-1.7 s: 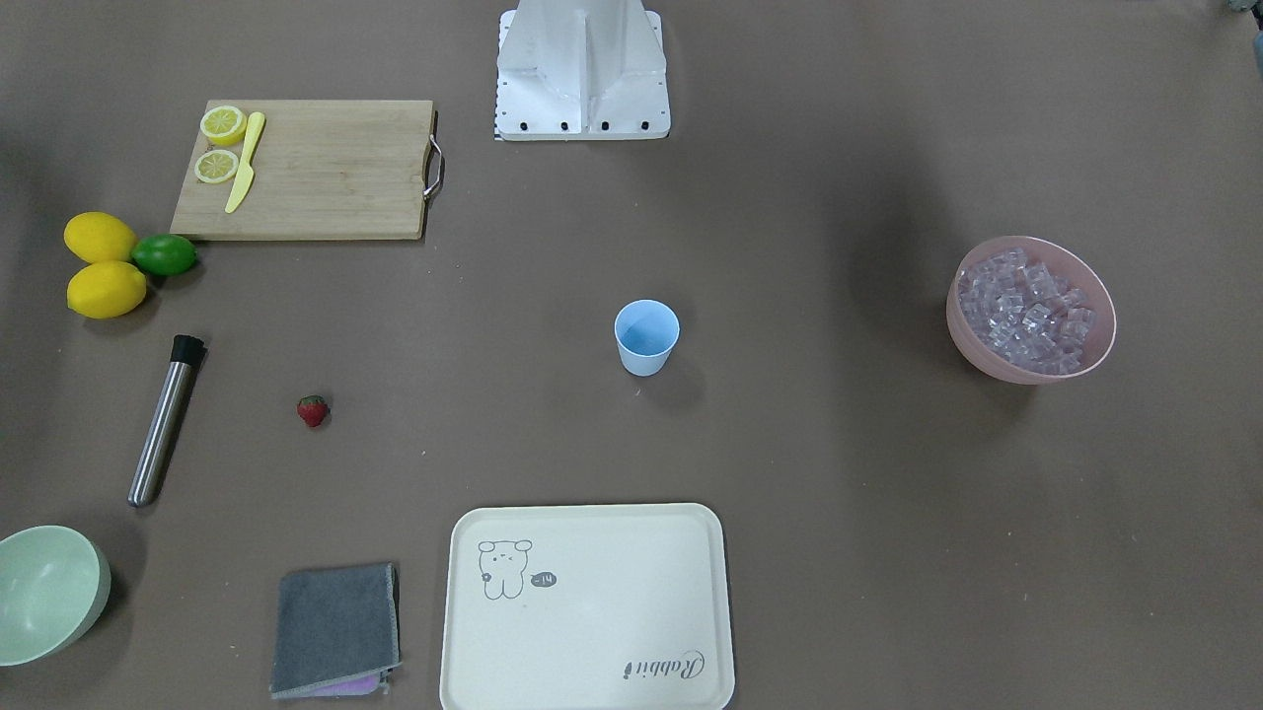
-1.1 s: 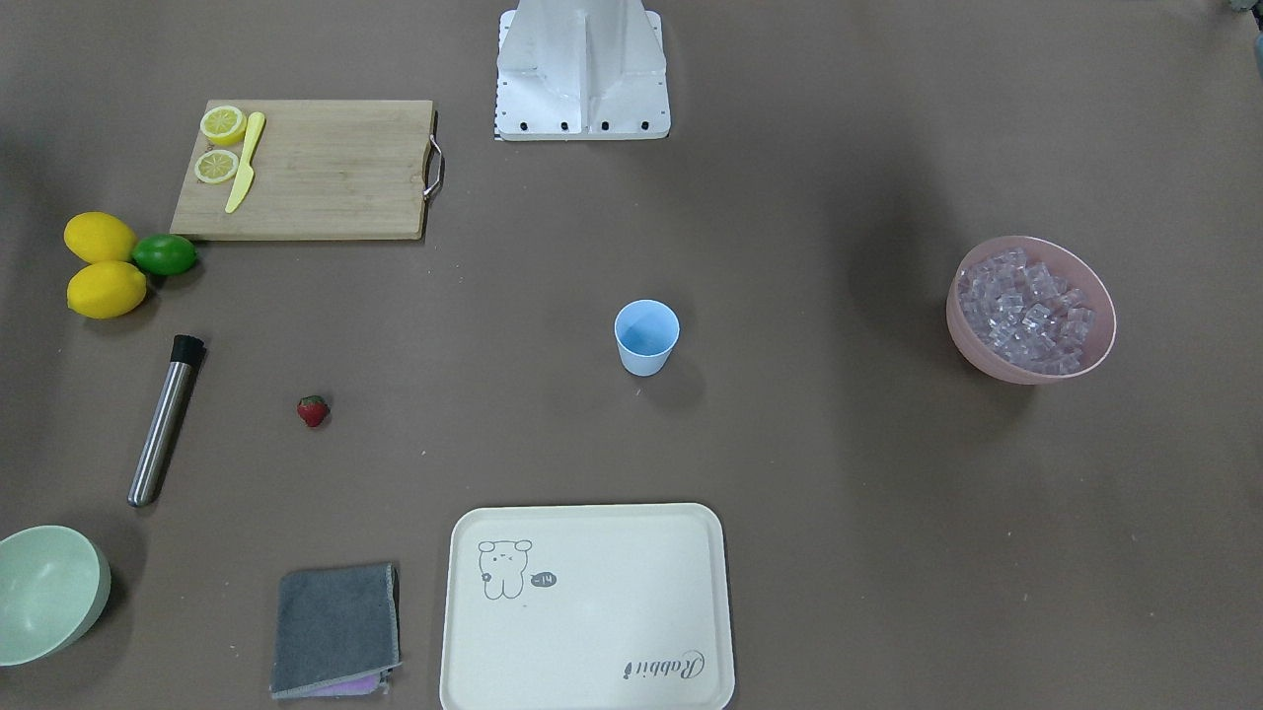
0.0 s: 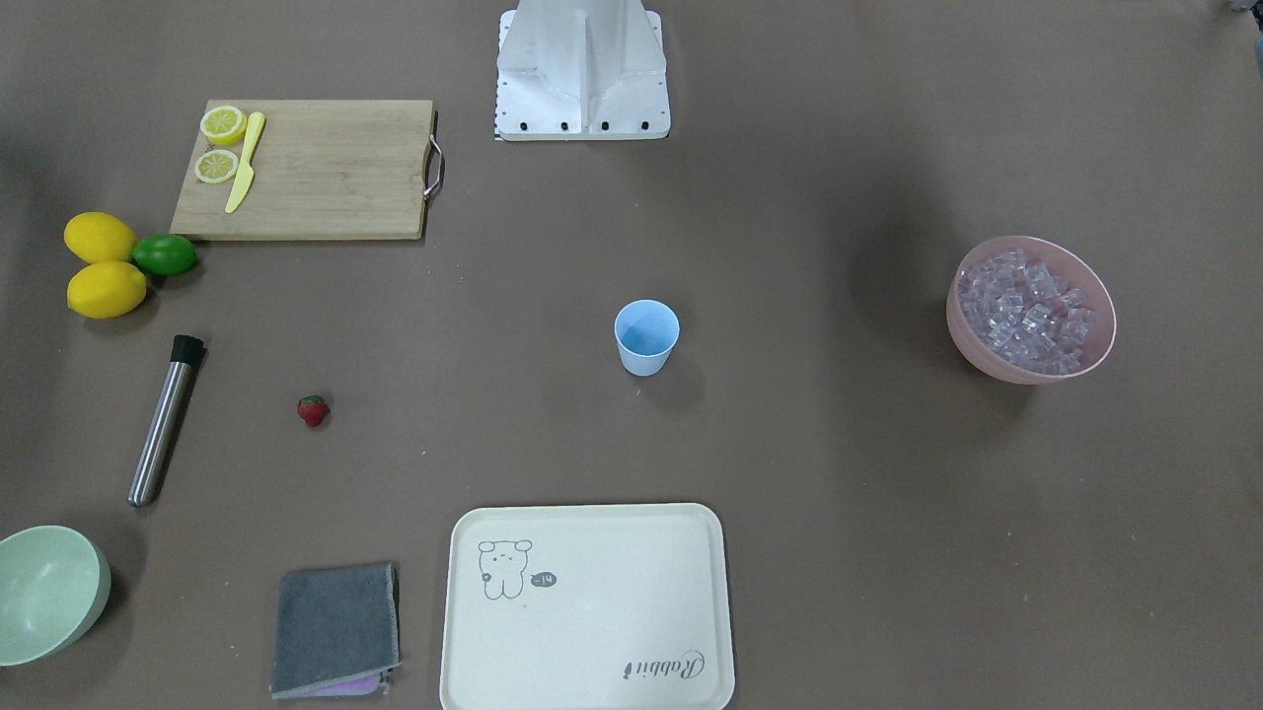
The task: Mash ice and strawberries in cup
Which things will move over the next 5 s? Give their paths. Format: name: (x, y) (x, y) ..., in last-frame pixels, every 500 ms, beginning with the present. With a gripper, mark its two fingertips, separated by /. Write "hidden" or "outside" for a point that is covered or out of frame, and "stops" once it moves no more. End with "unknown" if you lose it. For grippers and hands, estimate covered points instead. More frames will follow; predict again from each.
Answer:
robot's left gripper: outside outside outside outside outside outside/(1214, 293) (1237, 324)/(1156, 300) (1132, 334)/(1056, 304) (1061, 338)/(990, 312) (1039, 347)/(991, 329) (1036, 357)/(989, 340)

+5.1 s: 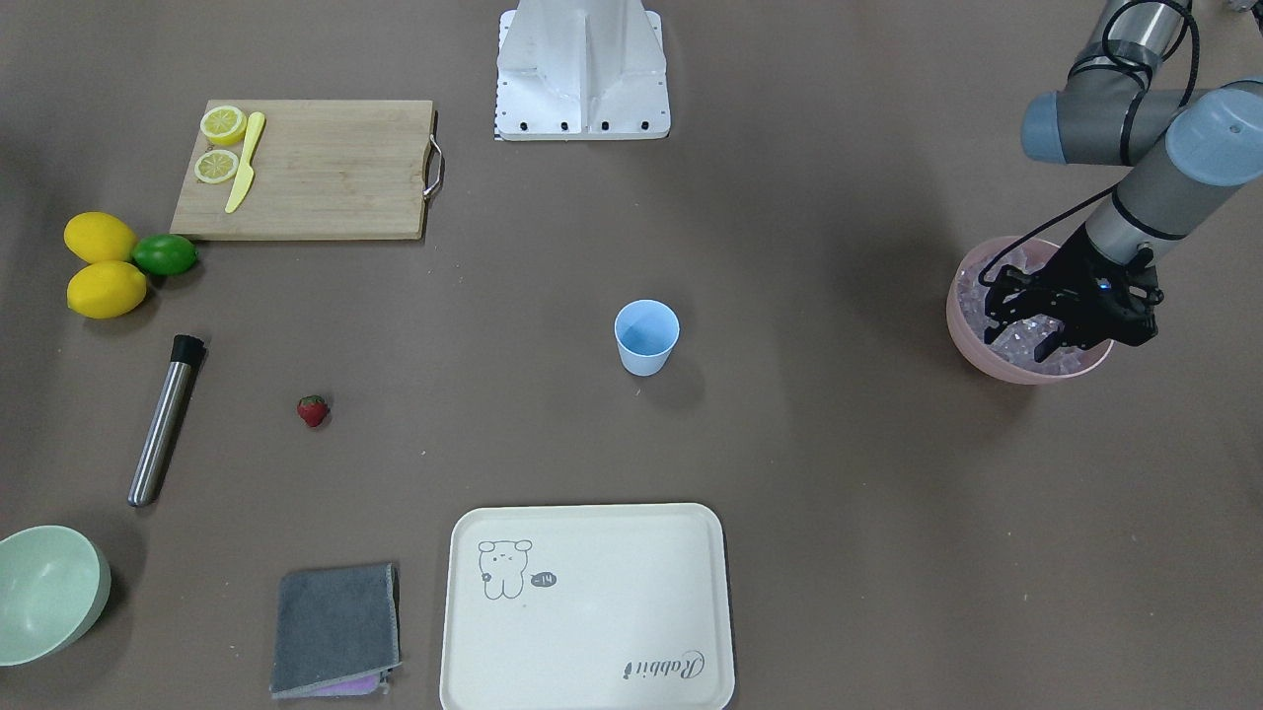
robot's left gripper: (1035, 357)/(988, 340) (1033, 356)/(987, 339) (1029, 357)/(982, 340) (1010, 353)/(990, 345) (999, 349)/(996, 347) (1024, 355)/(976, 337) (1031, 366)/(965, 340) (1028, 371)/(961, 344) (1029, 375)/(963, 343) (1026, 377)/(963, 345) (1014, 375)/(967, 351)

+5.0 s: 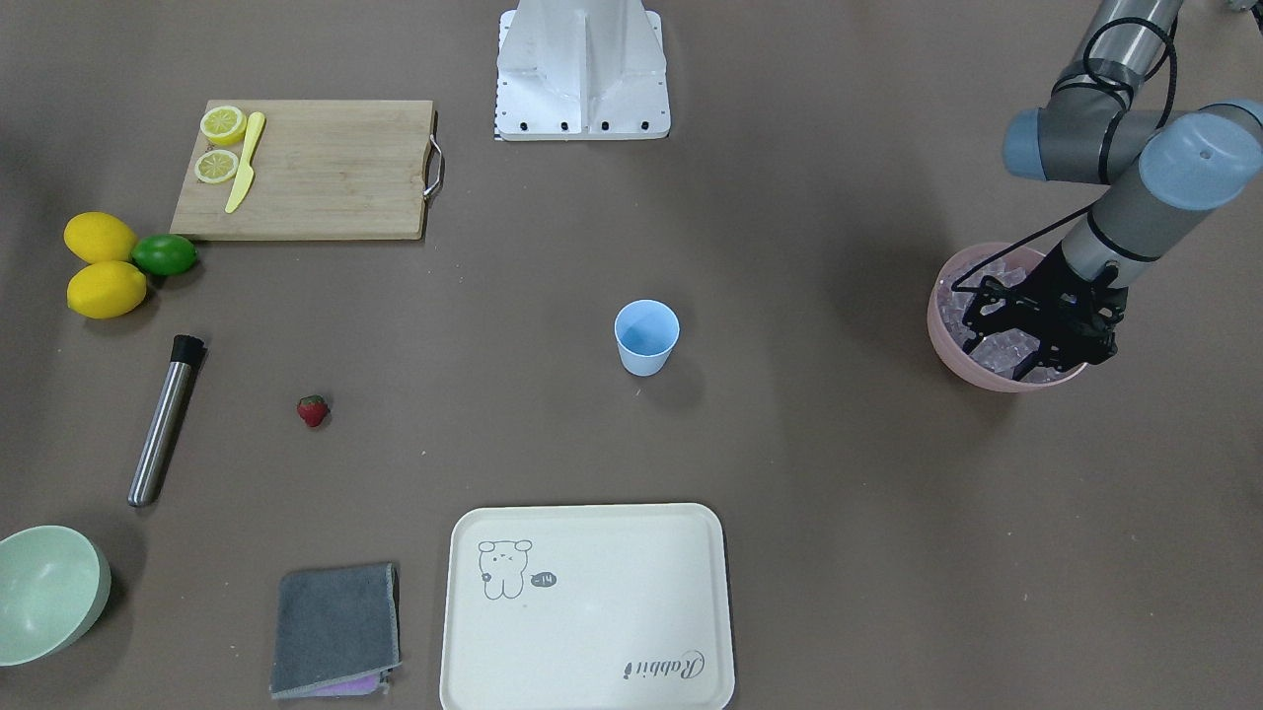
robot's left gripper: (1014, 375)/(967, 351) (1008, 373)/(971, 354) (999, 371)/(976, 359) (987, 365)/(987, 365) (1010, 369)/(967, 347) (1041, 354)/(976, 322) (1046, 344)/(981, 315) (1037, 345)/(977, 319) (1027, 345)/(972, 321) (1018, 345)/(967, 322) (1011, 345)/(970, 326)

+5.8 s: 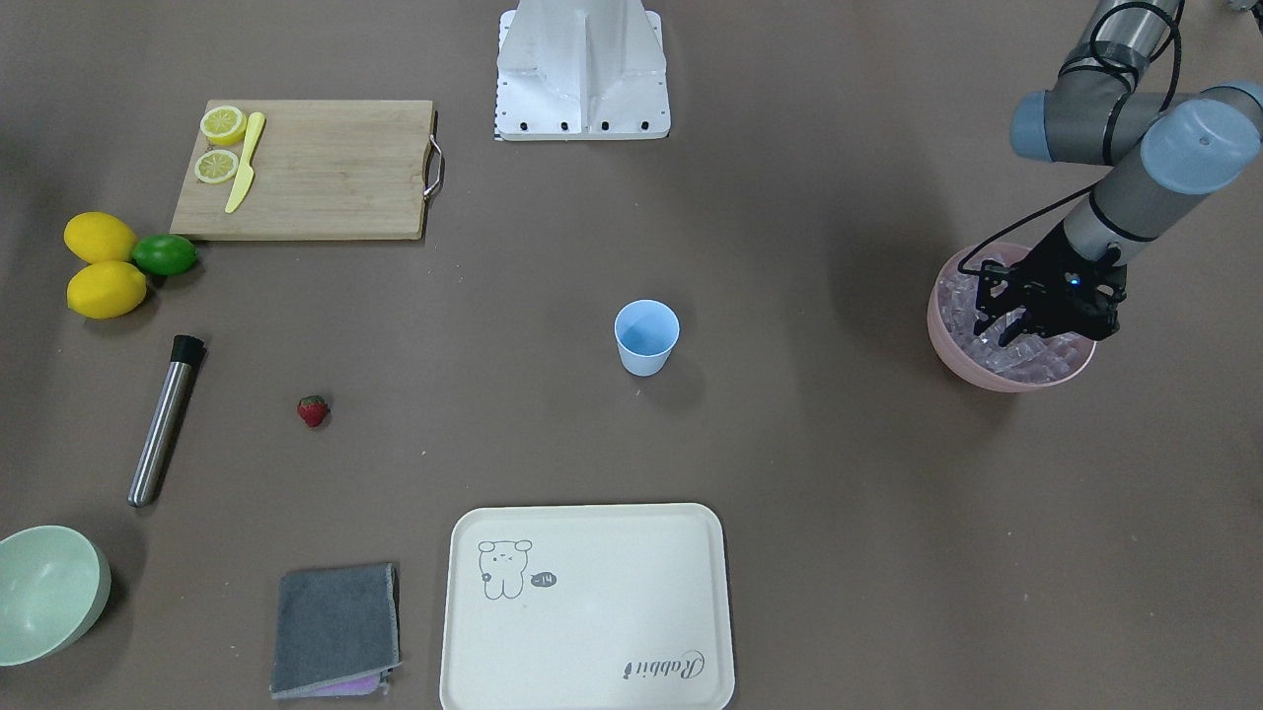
clear ice cube: (991, 335) (987, 333) (984, 328) (980, 322) (893, 319) (764, 319) (654, 322) (648, 340) stops
robot's left gripper: (1000, 342)/(977, 332) (997, 340)/(976, 331) (1011, 328)/(990, 317) (1024, 323)/(1001, 311) (847, 316)/(825, 302) (689, 316)/(668, 303) (664, 327)/(643, 316) (664, 327)/(632, 310) (690, 332)/(626, 299) (774, 314)/(701, 287) (908, 275)/(832, 254)

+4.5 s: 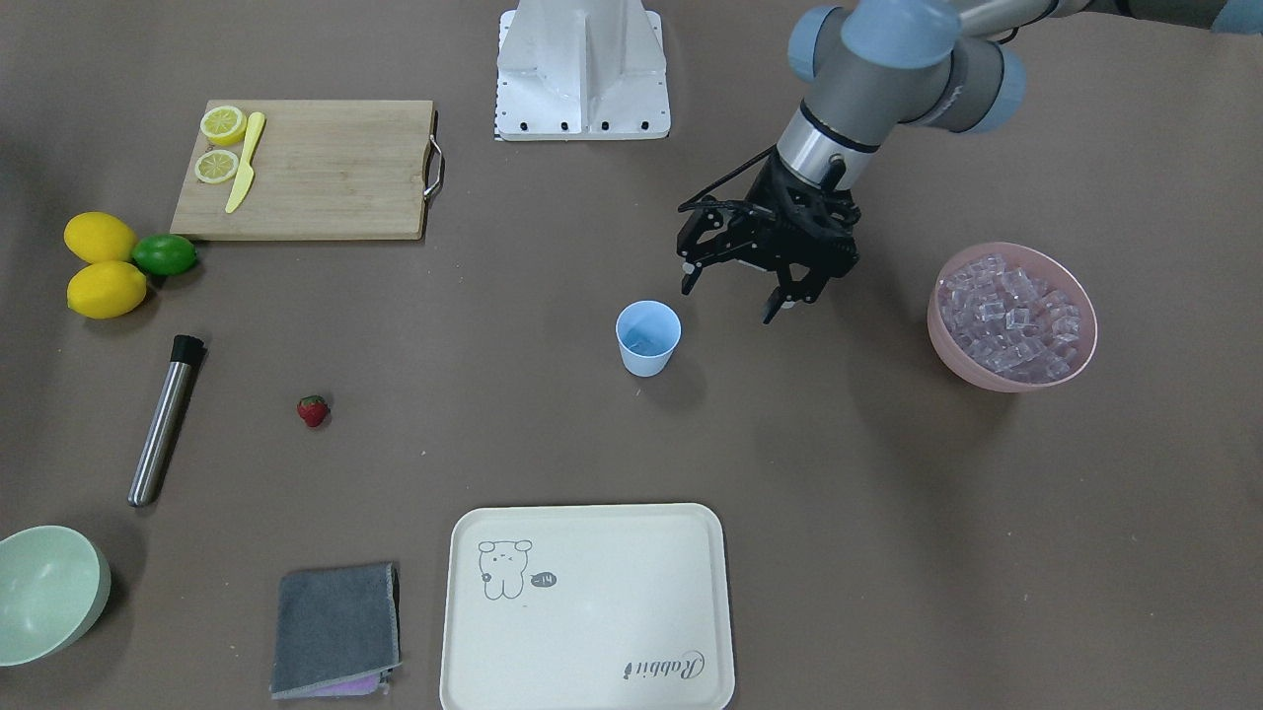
robot's left gripper: (762, 318)/(690, 291) (894, 276)/(819, 255) (1016, 269)/(939, 258) (1051, 295)/(979, 292) (1044, 311)/(998, 307) (1043, 327)/(1007, 323) (1050, 325)/(1014, 321) (1053, 322)/(1017, 318) (1049, 322)/(1013, 318) (1047, 332)/(1012, 327) (1044, 337)/(1015, 332)

